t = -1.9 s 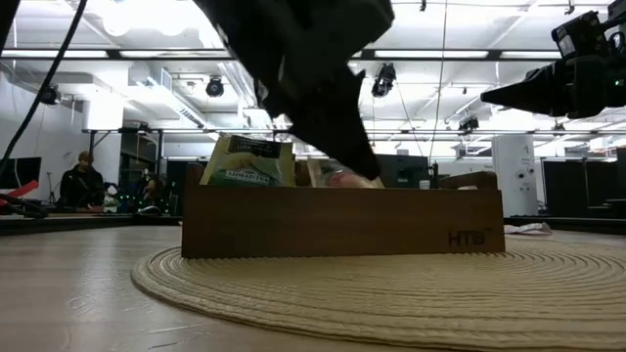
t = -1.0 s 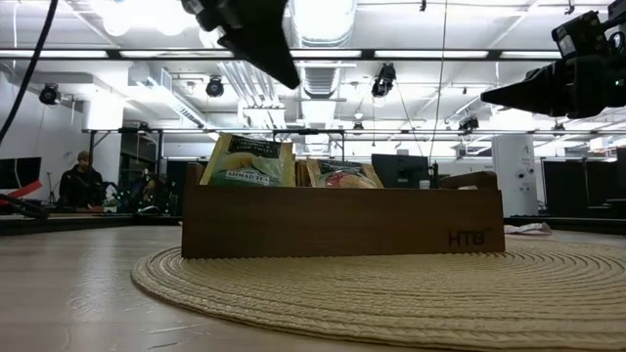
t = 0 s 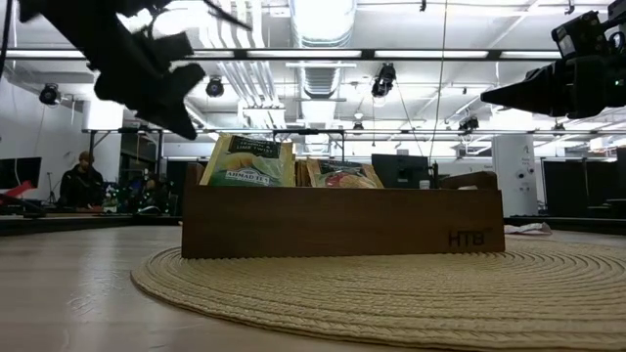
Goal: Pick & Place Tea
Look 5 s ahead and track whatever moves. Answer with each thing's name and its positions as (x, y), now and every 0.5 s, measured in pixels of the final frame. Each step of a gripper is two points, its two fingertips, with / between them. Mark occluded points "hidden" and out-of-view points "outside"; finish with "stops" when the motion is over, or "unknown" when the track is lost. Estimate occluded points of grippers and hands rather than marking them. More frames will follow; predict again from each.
robot's left gripper: (193, 129)/(193, 129) (173, 155)/(174, 155) (167, 156)/(178, 158) (160, 174)/(175, 174) (165, 184)/(181, 182) (167, 185)/(182, 183) (178, 214)/(193, 213) (198, 222)/(199, 222) (209, 195)/(209, 195) (233, 132)/(233, 132) (250, 119)/(250, 119)

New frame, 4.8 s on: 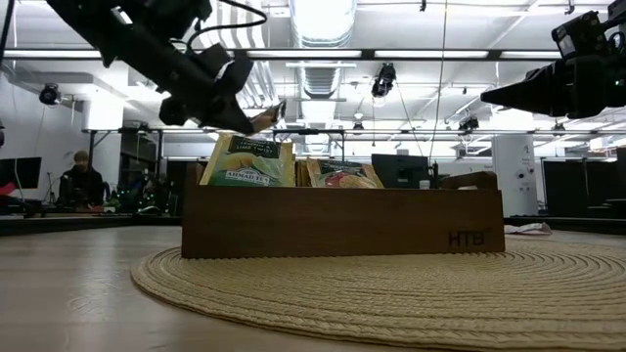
yellow mango tea packet: (264, 119) (265, 95) (263, 74) (292, 69) (294, 63) (289, 58) (299, 56) (304, 53) (302, 57) (303, 62) (314, 56)
robot's left gripper: (246, 123)/(246, 123) (248, 103)/(248, 103) (241, 82)/(241, 82) (275, 83)/(275, 83) (272, 76)/(272, 76) (262, 76)/(262, 76) (274, 73)/(274, 73) (281, 64)/(281, 64) (274, 72)/(274, 72) (274, 73)/(274, 73) (280, 75)/(282, 75)
robot's right gripper: (482, 99)/(481, 99) (482, 98)/(481, 98) (482, 98)/(481, 98) (482, 98)/(481, 98) (494, 22)/(494, 24) (486, 19)/(485, 21) (441, 16)/(438, 28) (362, 41)/(367, 63) (314, 48)/(322, 67) (292, 75)/(296, 79) (310, 70)/(310, 70)

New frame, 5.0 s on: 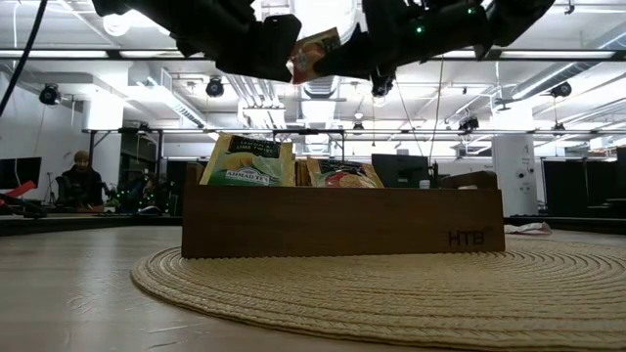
yellow mango tea packet: (315, 56) (340, 77) (366, 94) (364, 118) (357, 144) (350, 168) (345, 167) (342, 166) (345, 159) stops
robot's left gripper: (280, 75)/(282, 75) (265, 54)/(280, 55) (242, 34)/(257, 36) stops
robot's right gripper: (311, 69)/(311, 69) (344, 90)/(344, 90) (375, 103)/(375, 103) (373, 134)/(373, 134) (370, 186)/(370, 186) (368, 192)/(367, 192) (361, 193)/(360, 193) (356, 191)/(356, 191) (364, 188)/(354, 192) (364, 121)/(350, 129) (324, 105)/(318, 109)

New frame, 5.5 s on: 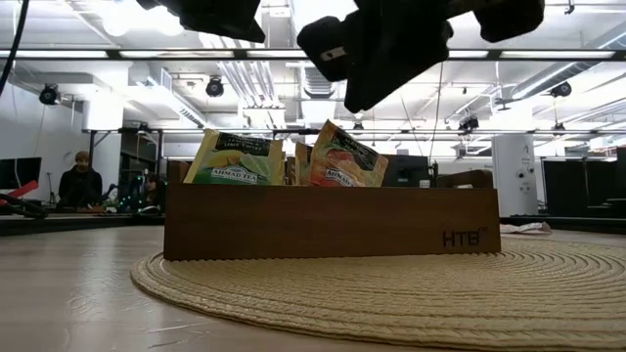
yellow mango tea packet: (344, 164) (337, 173) (331, 182) (335, 182) (339, 183) stops
robot's left gripper: (242, 34)/(256, 37) (242, 34)/(256, 37) (241, 34)/(256, 36) (239, 33)/(254, 35) (235, 31)/(250, 34) (289, 55)/(291, 46) (252, 107)/(257, 101) (194, 78)/(196, 67) (159, 93)/(162, 85) (155, 106)/(159, 99) (155, 107)/(159, 99)
robot's right gripper: (356, 105)/(350, 106) (329, 157)/(329, 157) (314, 223)/(314, 223) (319, 178)/(319, 178) (357, 112)/(357, 112) (411, 69)/(411, 70) (416, 39)/(415, 39) (405, 76)/(405, 76) (405, 89)/(405, 89) (399, 113)/(399, 113) (401, 137)/(401, 137)

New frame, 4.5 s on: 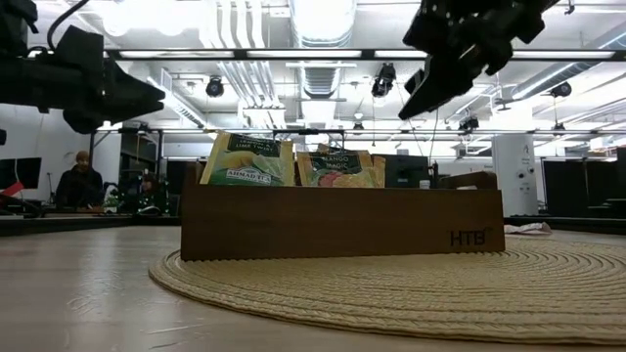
robot's left gripper: (155, 107)/(159, 100) (155, 107)/(159, 99) (160, 95)/(159, 87) (157, 82)/(149, 73) (156, 90)/(149, 80) stops
robot's right gripper: (399, 116)/(399, 116) (402, 137)/(402, 137) (404, 136)/(404, 136) (421, 144)/(421, 144) (464, 170)/(464, 170) (483, 183)/(483, 183) (485, 179)/(485, 179) (489, 183)/(489, 183) (483, 183)/(483, 182) (481, 169)/(480, 165) (563, 177)/(545, 173)

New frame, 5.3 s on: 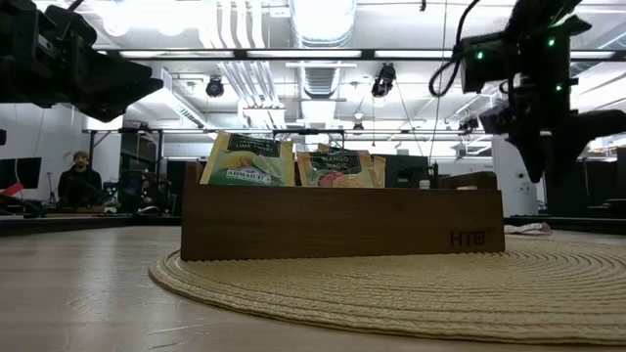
orange and white tea packet: (524, 230) (524, 230) (521, 231) (511, 231) (511, 231) (511, 231) (511, 231) (509, 231) (501, 225) (484, 187) (462, 130)
robot's right gripper: (554, 186)/(536, 182) (551, 221)/(534, 215) (546, 239)/(532, 232) (522, 228)/(522, 228) (493, 171)/(493, 171) (512, 172)/(510, 174) (517, 195)/(504, 194) (523, 229)/(509, 222) (525, 239)/(524, 239) (473, 171)/(473, 171) (466, 78)/(466, 78)

